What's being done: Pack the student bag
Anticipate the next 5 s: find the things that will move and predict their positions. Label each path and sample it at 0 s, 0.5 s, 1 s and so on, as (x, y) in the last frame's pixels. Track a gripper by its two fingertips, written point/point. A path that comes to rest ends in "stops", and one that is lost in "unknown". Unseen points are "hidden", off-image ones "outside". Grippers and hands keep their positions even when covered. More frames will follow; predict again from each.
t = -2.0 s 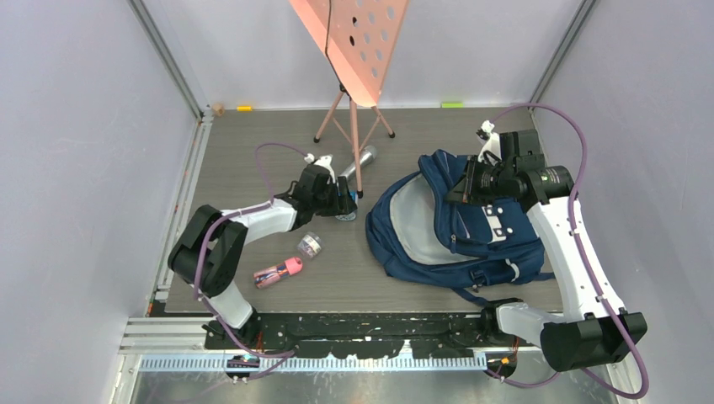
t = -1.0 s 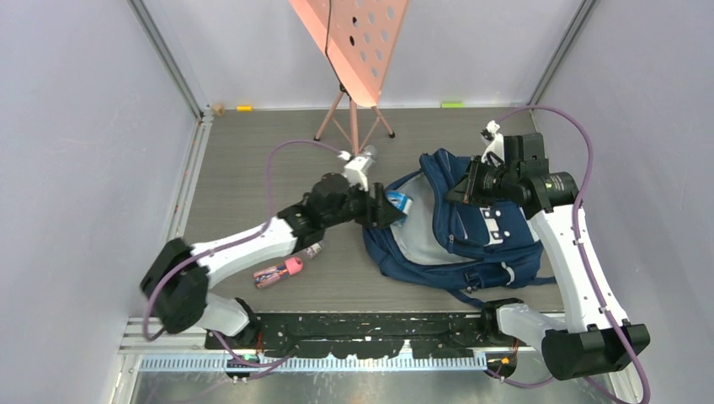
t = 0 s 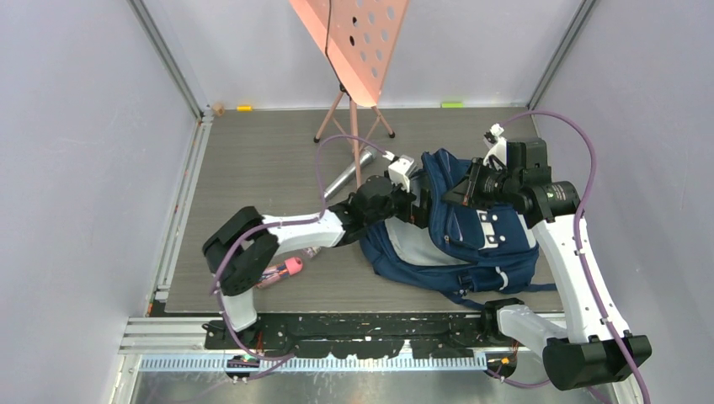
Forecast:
small clear jar: (310, 244) (310, 244) hidden hidden hidden hidden (399, 230) hidden hidden hidden hidden
robot's left gripper: (417, 198)/(442, 211) (351, 199)/(380, 215) (299, 245)/(329, 259) (296, 243)/(325, 256) (308, 243)/(324, 248) (332, 233)/(348, 237) (400, 229)/(413, 234) (436, 221)/(448, 226) (436, 218)/(457, 226) (414, 223)/(436, 236) (311, 243)/(342, 245)

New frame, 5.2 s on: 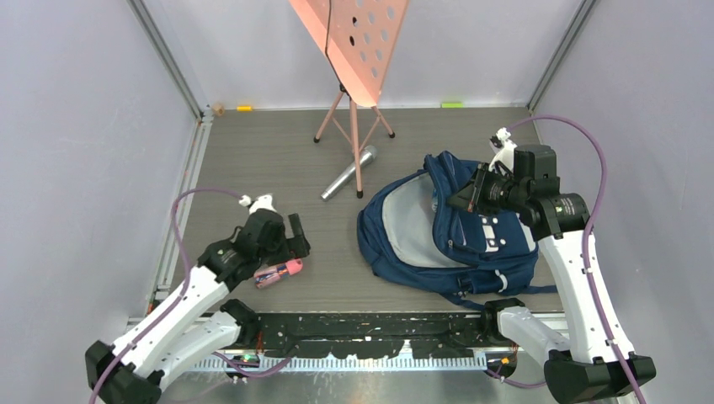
pink-capped tube of pens: (278, 272) (278, 272) (279, 272) (307, 258) (335, 243) (366, 229) (409, 223) (410, 223) (411, 223) hidden (386, 250)
robot's left gripper: (276, 253)/(308, 245) (249, 277)/(276, 252) (258, 288)/(278, 260) (269, 278)/(281, 261) (285, 263)/(297, 255) (371, 223)/(384, 223) (407, 222)/(421, 223) (396, 212)/(427, 217) (358, 206)/(389, 212) (366, 214)/(379, 216) (367, 231)/(367, 232)
robot's right gripper: (448, 201)/(449, 201) (445, 202)/(446, 202) (445, 203)/(446, 203) (445, 203)/(446, 203) (445, 203)/(446, 203) (447, 203)/(447, 204) (448, 205)/(449, 205) (449, 205)/(450, 205) (442, 208)/(443, 208) (414, 222)/(416, 222) (406, 192)/(437, 192)

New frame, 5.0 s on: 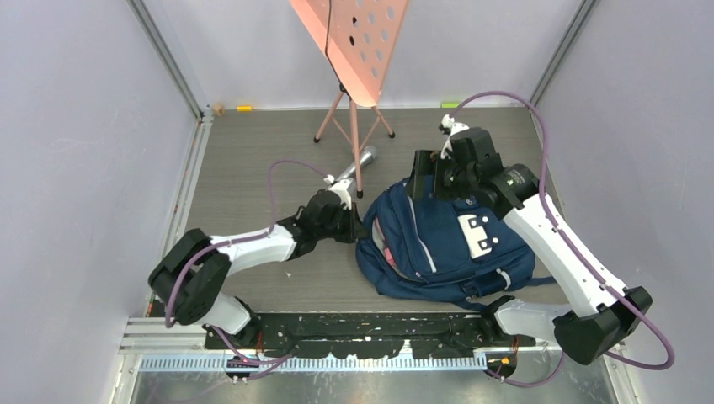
navy blue backpack: (445, 239) (439, 239) (433, 240) (432, 241) (434, 242) (439, 243) (440, 242) (436, 228) (428, 207) stops
pink-capped tube of pens: (386, 250) (380, 258) (378, 261) (378, 266) (386, 273) (395, 276) (395, 276) (409, 264) (429, 246) stops
silver microphone: (349, 173) (349, 173) (349, 173) (349, 173) (349, 173) (349, 173) (349, 173) (344, 173) (336, 173) stops
robot's left gripper: (366, 232)/(367, 232) (358, 240)/(359, 240) (357, 242)/(357, 243) (357, 247)/(358, 247) (374, 260)/(375, 260) (370, 259)/(371, 259) (369, 259)/(370, 260) (373, 262)/(373, 262) (412, 255)/(419, 258) (353, 231)/(379, 243) (295, 218)/(322, 215)
robot's right gripper: (406, 191)/(438, 191) (410, 170)/(438, 172) (404, 173)/(429, 177) (400, 184)/(409, 185) (377, 187)/(377, 187) (432, 168)/(462, 178) (489, 219)/(516, 246) (461, 222)/(478, 240) (443, 159)/(464, 172) (435, 136)/(465, 140) (352, 175)/(370, 162)

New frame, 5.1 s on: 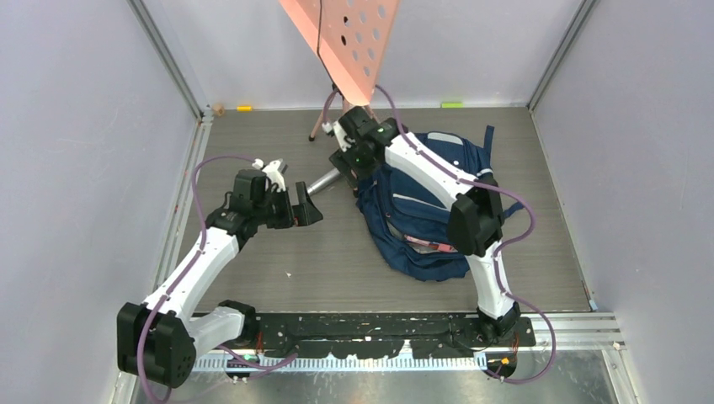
navy blue backpack: (428, 204) (428, 204) (428, 204) (428, 204) (429, 206) (431, 211) (433, 214) stops
robot's left gripper: (295, 219)/(321, 216) (290, 221)/(318, 218) (290, 220)/(317, 217) (289, 220)/(317, 217) (294, 218)/(320, 212) (324, 200)/(343, 190) (360, 186)/(370, 178) (376, 180)/(379, 177) (389, 175)/(389, 175) (388, 171)/(388, 171) (379, 165)/(380, 165)
robot's right gripper: (352, 184)/(370, 169) (367, 191)/(376, 175) (372, 195)/(376, 179) (376, 188)/(376, 182) (374, 182)/(375, 180) (377, 203)/(379, 200) (378, 205)/(380, 202) (379, 208)/(382, 205) (391, 212)/(393, 210) (392, 217)/(399, 211) (367, 211)/(387, 195)

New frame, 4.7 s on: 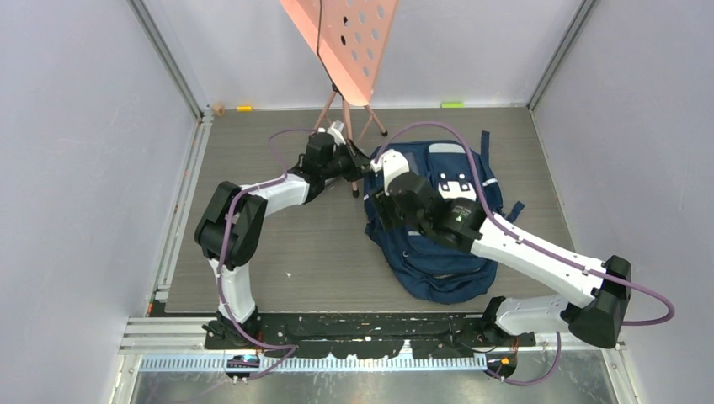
robot's left gripper: (379, 166)/(380, 166) (381, 163)/(382, 163) (382, 163)/(383, 162) (383, 163)/(383, 163) (383, 163)/(384, 162) (383, 162)/(383, 162) (372, 162)/(385, 155) (360, 194)/(374, 195) (371, 205)/(382, 216) (386, 208)/(392, 219) (391, 219)/(392, 220)
robot's right gripper: (379, 210)/(398, 198) (365, 224)/(378, 204) (373, 218)/(379, 203) (382, 209)/(384, 202) (384, 203)/(384, 202) (387, 242)/(387, 242) (376, 215)/(389, 203) (394, 217)/(415, 207) (411, 224)/(412, 224) (417, 218)/(419, 217) (417, 217)/(419, 216)

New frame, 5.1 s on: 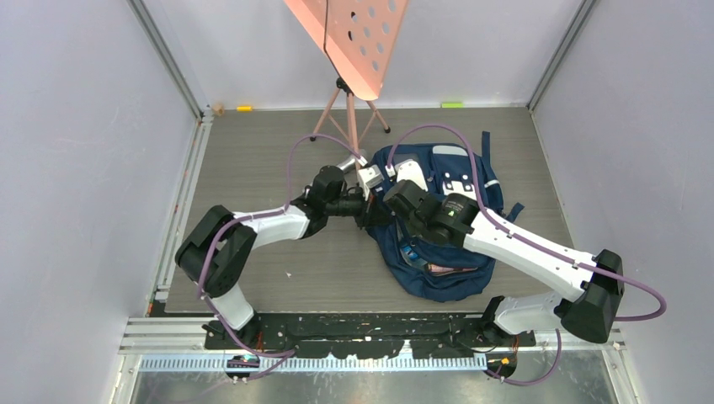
navy blue backpack: (433, 219) (433, 220) (433, 218) (435, 209) (435, 206) (436, 205) (436, 205) (436, 205) (436, 205) (436, 204) (437, 199)
robot's left gripper: (392, 220)/(392, 220) (388, 234)/(389, 235) (399, 261)/(399, 262) (415, 265)/(416, 266) (418, 269)/(427, 277) (385, 254)/(404, 260) (383, 242)/(401, 240) (395, 234)/(411, 232) (400, 233)/(413, 232) (397, 236)/(412, 235) (398, 226)/(399, 226)
robot's right gripper: (417, 217)/(419, 216) (412, 216)/(414, 215) (405, 215)/(407, 215) (400, 205)/(402, 204) (397, 197)/(413, 194) (417, 222)/(435, 223) (411, 255)/(422, 256) (417, 253)/(427, 256) (420, 254)/(421, 255) (421, 253)/(422, 253) (425, 247)/(425, 247)

